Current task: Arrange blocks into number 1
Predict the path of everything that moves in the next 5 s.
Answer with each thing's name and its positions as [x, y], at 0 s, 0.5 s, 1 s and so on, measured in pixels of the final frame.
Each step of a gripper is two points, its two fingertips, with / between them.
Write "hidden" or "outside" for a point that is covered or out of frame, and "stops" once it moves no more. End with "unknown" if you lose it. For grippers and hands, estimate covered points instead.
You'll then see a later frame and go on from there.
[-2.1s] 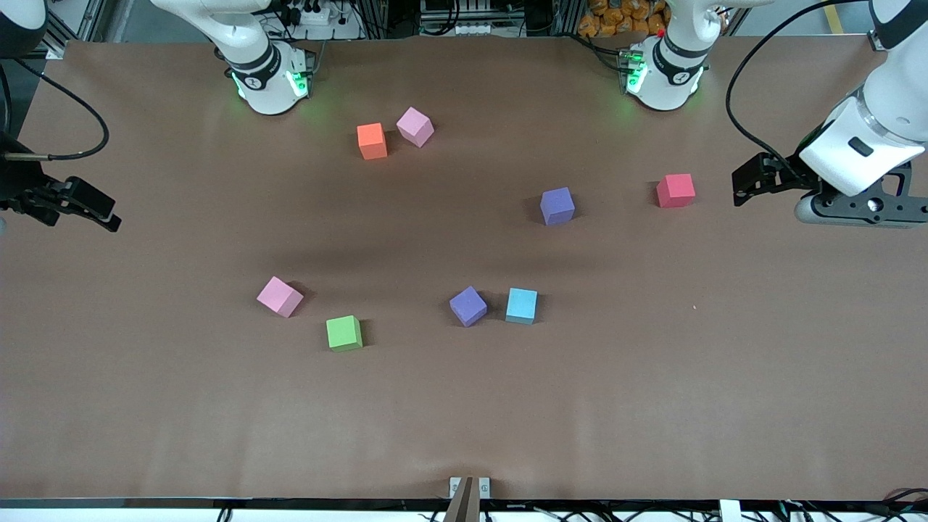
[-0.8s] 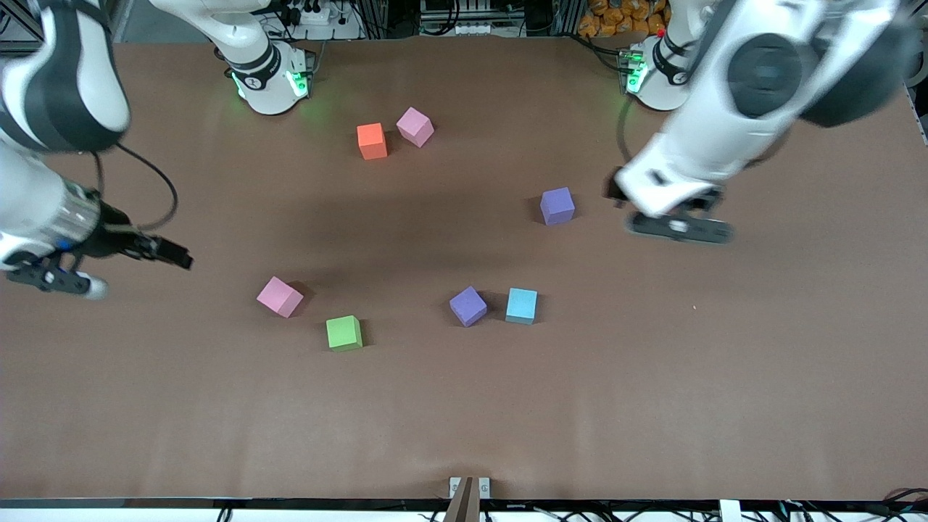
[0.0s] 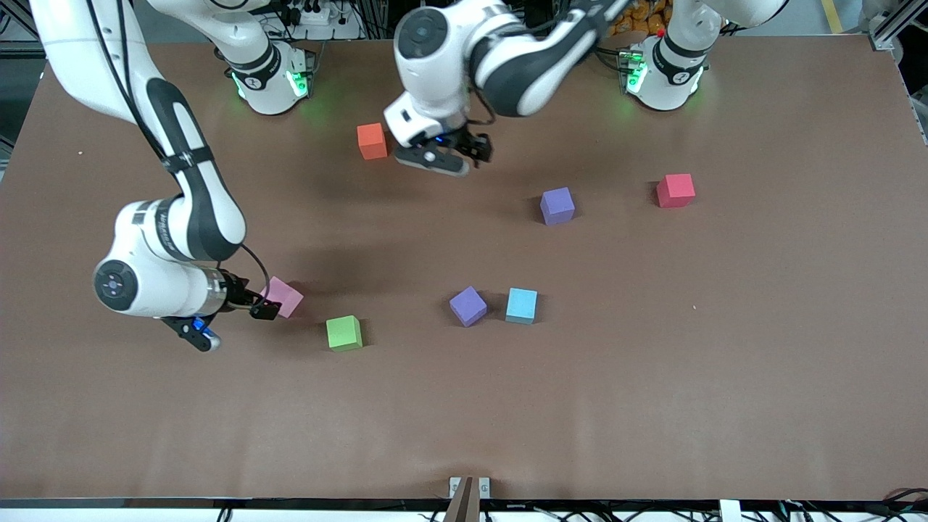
pink block: hidden [415, 126] [415, 126] [415, 126] [416, 129] [416, 130] [416, 136] [419, 160] [429, 213] [422, 221] [421, 221]
pink block: [280, 297] [280, 297] [280, 297] [280, 297] [281, 296] [281, 294] [281, 296] [280, 300] [284, 294] [307, 268] [313, 247]
robot's left gripper: [432, 152]/[473, 162] [417, 118]/[450, 130] [410, 112]/[441, 124] [401, 111]/[432, 122] [401, 116]/[431, 126] [404, 120]/[433, 130] [408, 125]/[430, 129] [406, 152]/[430, 152] [414, 213]/[439, 210] [406, 218]/[430, 213] [409, 219]/[433, 214]
robot's right gripper: [247, 284]/[278, 306] [253, 278]/[283, 300] [259, 275]/[288, 297] [261, 279]/[290, 300] [268, 285]/[293, 303] [272, 289]/[290, 302] [273, 290]/[290, 302] [266, 299]/[285, 311] [272, 290]/[295, 296] [297, 263]/[321, 265] [302, 242]/[325, 245]

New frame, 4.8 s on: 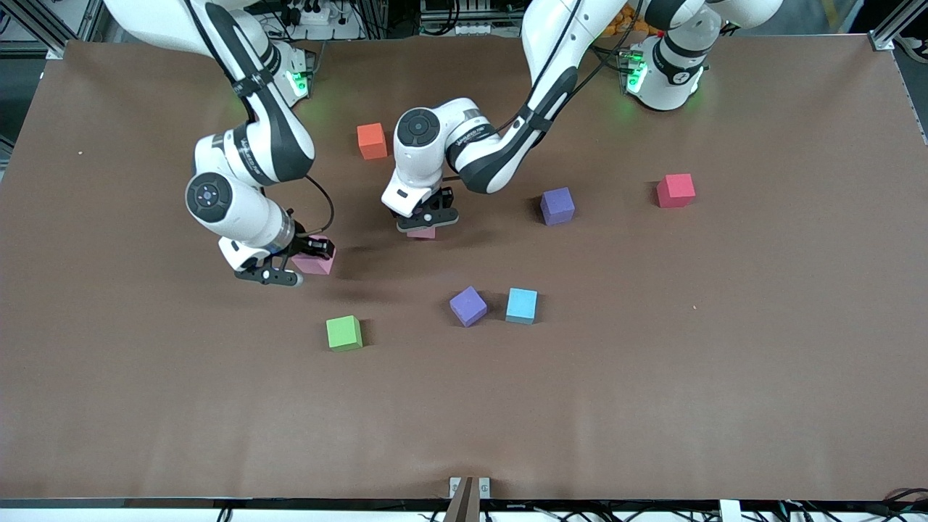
pink block: [315, 257] [312, 237] [322, 230] [331, 229] [364, 236] [399, 261] [407, 261] [415, 258] [418, 255] [420, 250] [421, 246]
robot's left gripper: [407, 218]/[431, 214] [409, 216]/[433, 213] [402, 209]/[438, 206] [407, 215]/[445, 209] [432, 222]/[471, 210] [488, 231]/[526, 216] [534, 211]/[570, 195] [550, 213]/[584, 196] [541, 212]/[575, 196] stops
robot's right gripper: [304, 252]/[327, 255] [302, 234]/[325, 237] [311, 227]/[334, 229] [317, 224]/[340, 227] [358, 230]/[381, 232] [385, 258]/[409, 259] [394, 254]/[417, 254] [405, 250]/[428, 250] [406, 248]/[429, 248] [409, 244]/[432, 244] [400, 245]/[435, 246]

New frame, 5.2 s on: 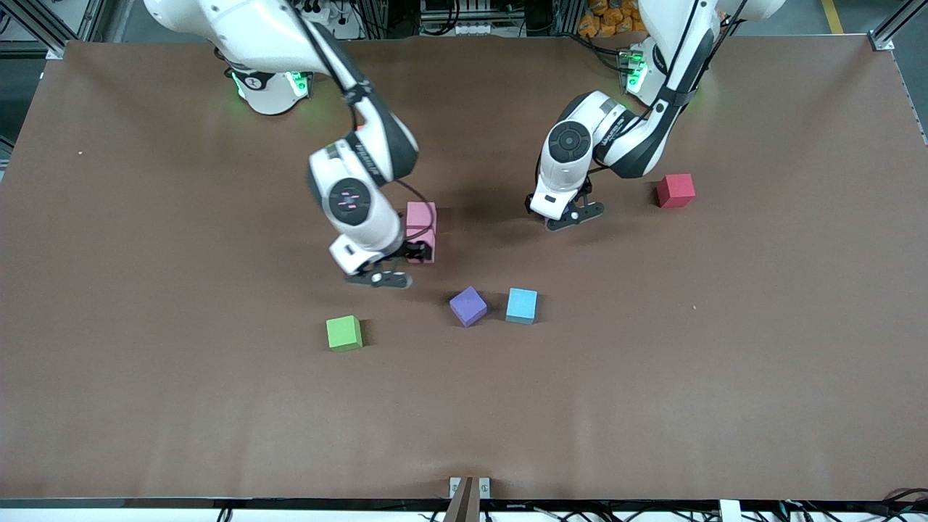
robot's left gripper: [538, 211]/[572, 199] [544, 209]/[566, 203] [501, 191]/[524, 186] [438, 169]/[460, 166] [413, 157]/[435, 155] [414, 170]/[436, 167] [417, 181]/[439, 177] [414, 187]/[436, 183] stops
robot's right gripper: [384, 254]/[422, 258] [326, 289]/[365, 290] [303, 326]/[342, 325] [309, 340]/[348, 340] [315, 340]/[353, 339] [321, 342]/[359, 339] [326, 338]/[364, 333] [328, 336]/[361, 331] [331, 339]/[352, 336] [326, 329]/[347, 330] [339, 314]/[360, 317]

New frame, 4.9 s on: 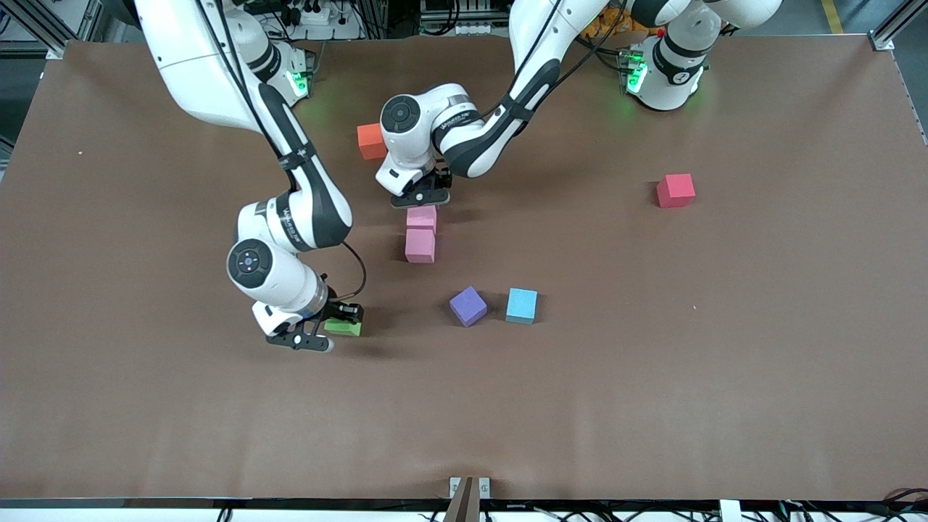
green block: [344, 320] [362, 309] [354, 306] [344, 306] [345, 303] [348, 302] [373, 293] [399, 285] [411, 284] [417, 282] [419, 279]
robot's left gripper: [413, 193]/[435, 191] [412, 194]/[434, 191] [411, 197]/[435, 194] [405, 197]/[440, 194] [399, 182]/[434, 180] [407, 176]/[444, 171] [465, 244]/[505, 232] [523, 281]/[565, 274] [504, 291]/[545, 292] [508, 294]/[548, 302] [504, 295]/[543, 304]
robot's right gripper: [334, 317]/[355, 320] [354, 304]/[376, 307] [346, 303]/[367, 306] [334, 302]/[355, 306] [335, 300]/[356, 304] [338, 298]/[360, 302] [368, 286]/[390, 287] [388, 282]/[410, 282] [402, 282]/[424, 283] [408, 280]/[429, 281] [412, 277]/[432, 278]

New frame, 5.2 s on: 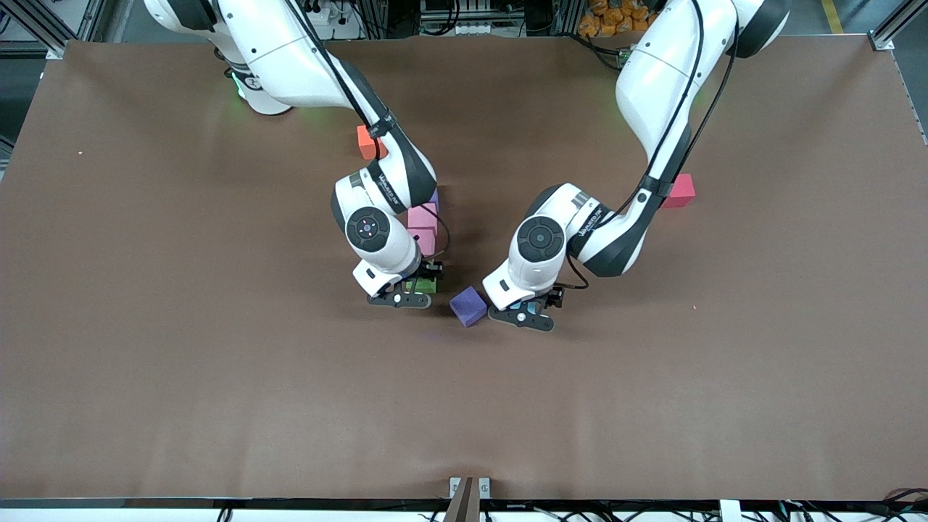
light blue block: [522, 306] [522, 306] hidden hidden hidden hidden [424, 150] [420, 138] hidden hidden [425, 166]
robot's left gripper: [504, 296]/[543, 305] [500, 299]/[538, 308] [501, 307]/[528, 310] [503, 310]/[527, 312] [505, 285]/[529, 284] [436, 203]/[459, 199] [409, 148]/[430, 145] [409, 142]/[429, 141] [409, 159]/[430, 158] [413, 166]/[433, 165] [416, 172]/[436, 172]
robot's right gripper: [412, 277]/[432, 277] [411, 271]/[433, 271] [402, 268]/[438, 269] [354, 272]/[392, 275] [306, 264]/[346, 269] [200, 260]/[247, 259] [117, 250]/[169, 247] [91, 248]/[144, 247] [46, 231]/[98, 240] stops

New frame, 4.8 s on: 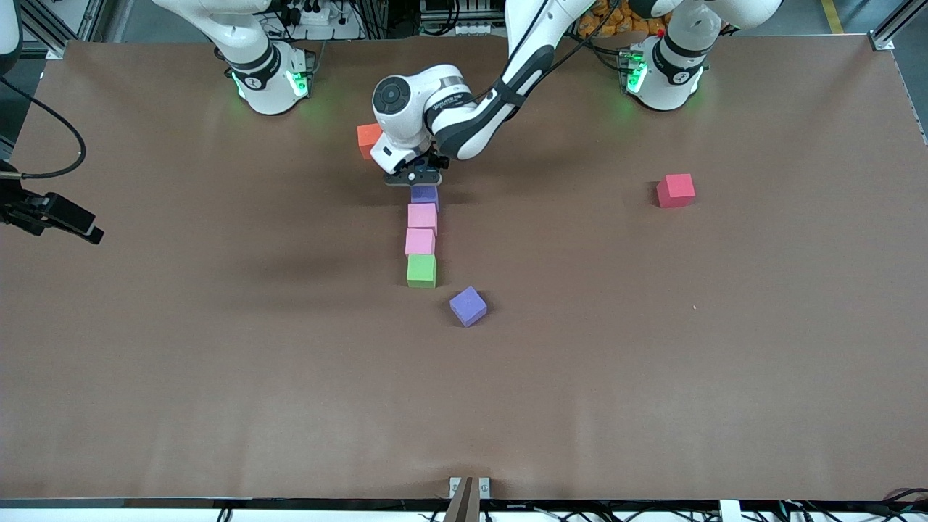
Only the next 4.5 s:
robot's left gripper: [414, 170]/[435, 170] [412, 172]/[439, 172] [400, 166]/[435, 167] [411, 170]/[452, 168] [512, 266]/[558, 255] [638, 311]/[685, 294] [712, 271]/[756, 249] [709, 227]/[755, 209] [730, 217]/[785, 209] [759, 167]/[825, 168]

